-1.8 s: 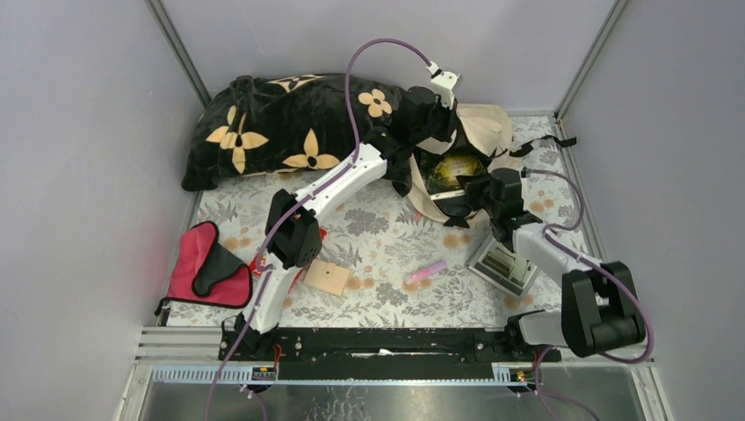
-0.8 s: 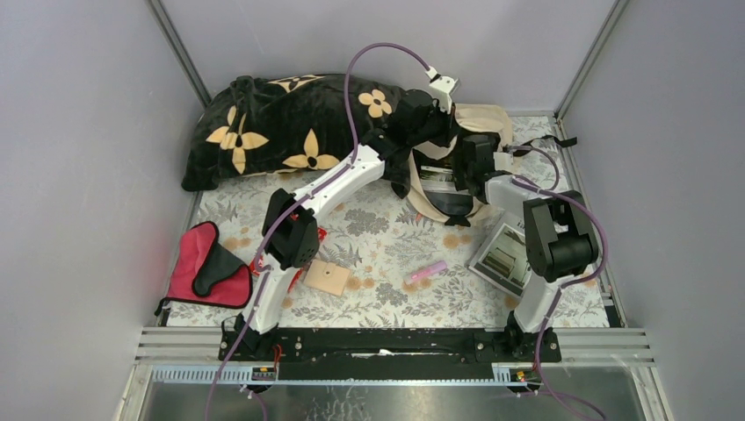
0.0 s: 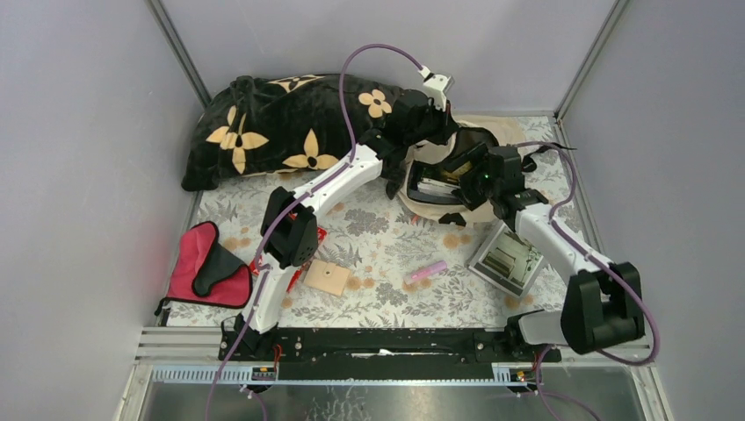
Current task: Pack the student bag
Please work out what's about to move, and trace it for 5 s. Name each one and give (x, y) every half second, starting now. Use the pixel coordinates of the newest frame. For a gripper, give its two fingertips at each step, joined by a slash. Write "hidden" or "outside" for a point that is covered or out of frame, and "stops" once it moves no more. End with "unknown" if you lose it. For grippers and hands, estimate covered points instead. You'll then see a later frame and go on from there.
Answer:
beige backpack: (462, 169) (464, 181) (464, 186) (463, 187) (465, 186) (466, 186) (464, 178) (460, 161) stops
dark green and yellow book: (451, 173) (454, 187) (454, 191) (454, 192) hidden hidden hidden hidden hidden hidden hidden
grey ianra book: (509, 257) (509, 257) (513, 258) (514, 258) (514, 258) (514, 258) (505, 248) (489, 232) (487, 226) (500, 222) (507, 198)
robot's left gripper: (456, 124)/(456, 124) (457, 129)/(457, 129) (457, 136)/(457, 136) (460, 121)/(460, 121) (473, 162)/(490, 175) (506, 244)/(512, 251) (485, 223)/(494, 228) (469, 207)/(483, 214) (468, 209)/(482, 216) (469, 189)/(490, 201) (447, 169)/(469, 178)
robot's right gripper: (440, 163)/(454, 190) (429, 178)/(444, 197) (418, 166)/(432, 181) (504, 188)/(534, 210) (532, 230)/(552, 260) (545, 233)/(562, 264) (522, 236)/(538, 265) (507, 233)/(520, 256) (510, 237)/(510, 237) (523, 225)/(523, 225) (539, 201)/(539, 201)

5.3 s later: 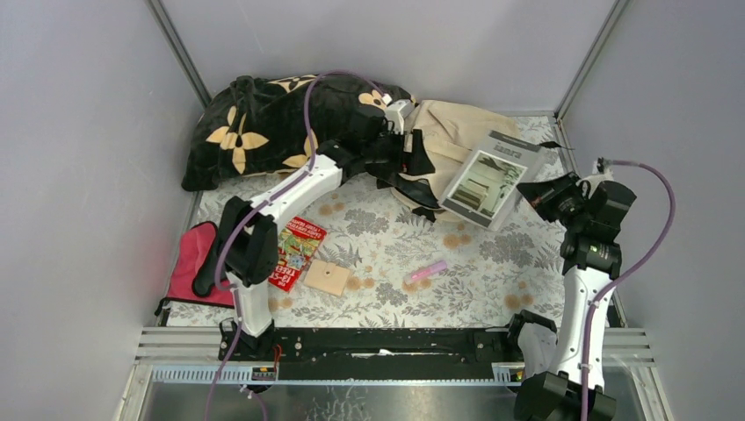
grey ianra book: (494, 180) (447, 178) (444, 156) (428, 107) (427, 110) (428, 114) (440, 117) (494, 143) (531, 176) (533, 174) (536, 173)
robot's left gripper: (414, 165)/(436, 170) (426, 176)/(436, 175) (430, 147)/(432, 145) (412, 105)/(415, 102) (412, 109)/(415, 105) (415, 114)/(417, 111) (412, 127)/(425, 116) (408, 163)/(432, 183) (427, 205)/(436, 233) (430, 209)/(442, 232) (441, 203)/(441, 203)
robot's right gripper: (519, 184)/(519, 184) (482, 175)/(482, 175) (482, 168)/(492, 181) (478, 168)/(475, 178) (450, 153)/(446, 160) (437, 138)/(435, 146) (436, 134)/(435, 137) (520, 152)/(527, 159) (526, 183)/(535, 191) stops

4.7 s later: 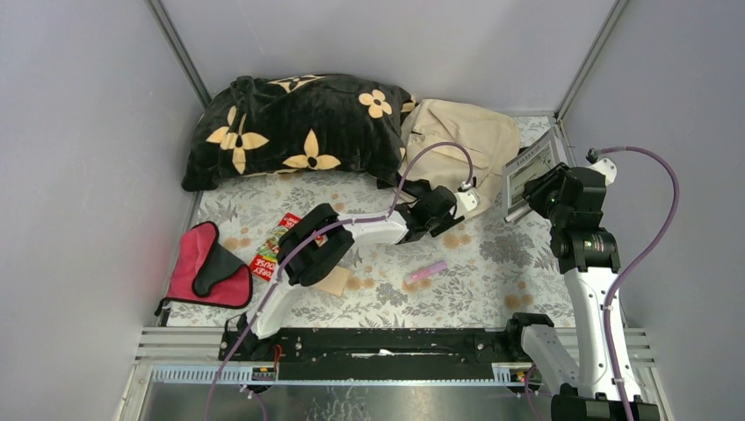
beige backpack: (458, 159) (460, 151) (468, 150) (470, 180) (474, 189) stops
grey ianra book: (534, 173) (538, 173) (553, 166) (555, 167) (545, 181) (556, 187) (559, 194) (544, 219) (506, 225) (495, 213) (488, 200)
robot's left gripper: (431, 206)/(440, 221) (450, 191)/(450, 191) (478, 176)/(478, 176) (491, 216)/(500, 226) (471, 185)/(489, 212) (460, 211)/(471, 244) (465, 222)/(465, 223) (475, 141)/(475, 141) (482, 153)/(482, 153) (485, 156)/(485, 156) (489, 160)/(489, 160)
robot's right gripper: (528, 182)/(537, 189) (531, 183)/(540, 190) (545, 174)/(554, 181) (545, 174)/(554, 181) (540, 185)/(550, 193) (550, 191)/(560, 199) (562, 193)/(572, 201) (540, 224)/(548, 233) (486, 231)/(490, 238) (474, 225)/(476, 233) (493, 202)/(493, 211)

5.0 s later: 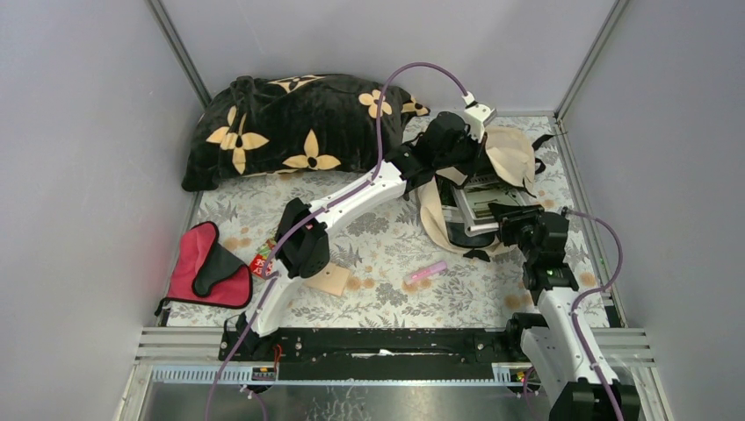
grey ianra book: (489, 201) (482, 188) (480, 189) (480, 194) (480, 197) hidden hidden hidden hidden hidden hidden
red Treehouse book: (289, 251) (289, 251) (289, 251) (289, 251) (289, 251) (289, 251) (289, 251) (289, 251) (299, 248) (327, 238) (359, 233)
robot's left gripper: (488, 159)/(488, 159) (493, 163)/(493, 163) (489, 177)/(489, 177) (486, 173)/(486, 173) (486, 174)/(486, 174) (465, 180)/(490, 200) (329, 180)/(361, 176) (255, 259)/(278, 234) (266, 264)/(286, 239) (290, 245)/(315, 228) (342, 207)/(366, 196)
robot's right gripper: (492, 203)/(492, 211) (483, 179)/(483, 188) (478, 173)/(478, 196) (485, 188)/(491, 218) (489, 201)/(506, 228) (509, 181)/(532, 206) (439, 159)/(464, 173) (324, 210)/(350, 206) (305, 223)/(327, 217) (345, 226)/(352, 225) (378, 258)/(391, 257)

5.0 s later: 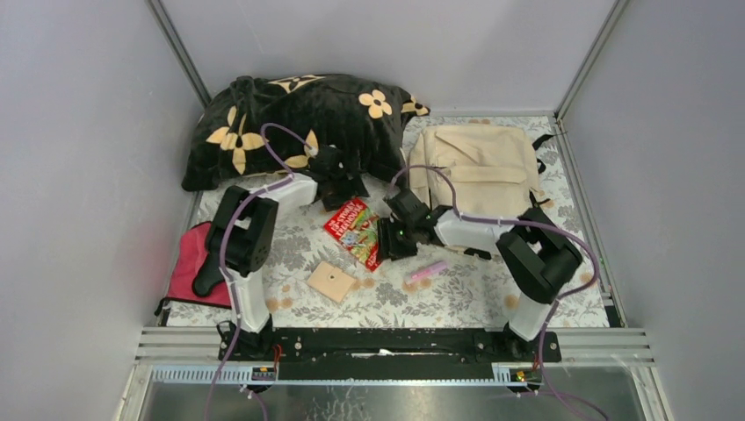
red Treehouse book: (361, 233) (368, 222) (368, 217) (362, 217) (360, 215) (363, 215) (361, 214) (353, 215) (345, 217) stops
robot's left gripper: (346, 206)/(370, 195) (341, 197)/(368, 189) (317, 224)/(345, 210) (308, 228)/(335, 213) (313, 229)/(339, 214) (329, 236)/(353, 219) (338, 227)/(361, 211) (337, 227)/(360, 211) (321, 225)/(344, 208) (323, 232)/(346, 216) (320, 232)/(343, 217)
robot's right gripper: (377, 260)/(392, 259) (375, 233)/(405, 228) (376, 231)/(405, 225) (364, 242)/(391, 238) (362, 244)/(388, 235) (373, 215)/(401, 208) (366, 223)/(388, 219) (372, 224)/(376, 224) (362, 223)/(379, 224) (359, 224)/(371, 226) (366, 226)/(366, 226)

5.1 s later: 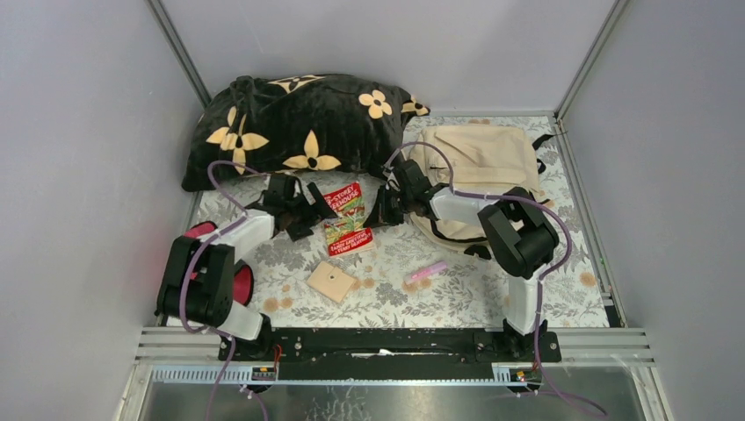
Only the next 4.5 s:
red Treehouse book: (346, 219) (351, 215) (351, 214) (351, 191) (357, 159) (368, 136) (371, 128) (371, 135) (374, 137) (460, 149)
robot's left gripper: (315, 232)/(338, 216) (311, 238)/(330, 221) (329, 230)/(339, 213) (343, 192)/(344, 190) (346, 152)/(347, 149) (355, 136)/(356, 133) (357, 128)/(358, 125) (359, 137)/(360, 134) (359, 139)/(360, 136) (393, 145)/(414, 141)
robot's right gripper: (366, 226)/(366, 226) (371, 220)/(371, 220) (363, 214)/(363, 214) (374, 211)/(390, 221) (388, 173)/(392, 189) (388, 161)/(388, 181) (387, 158)/(385, 176) (389, 140)/(383, 158) (389, 149)/(389, 151) (469, 150)/(471, 153)

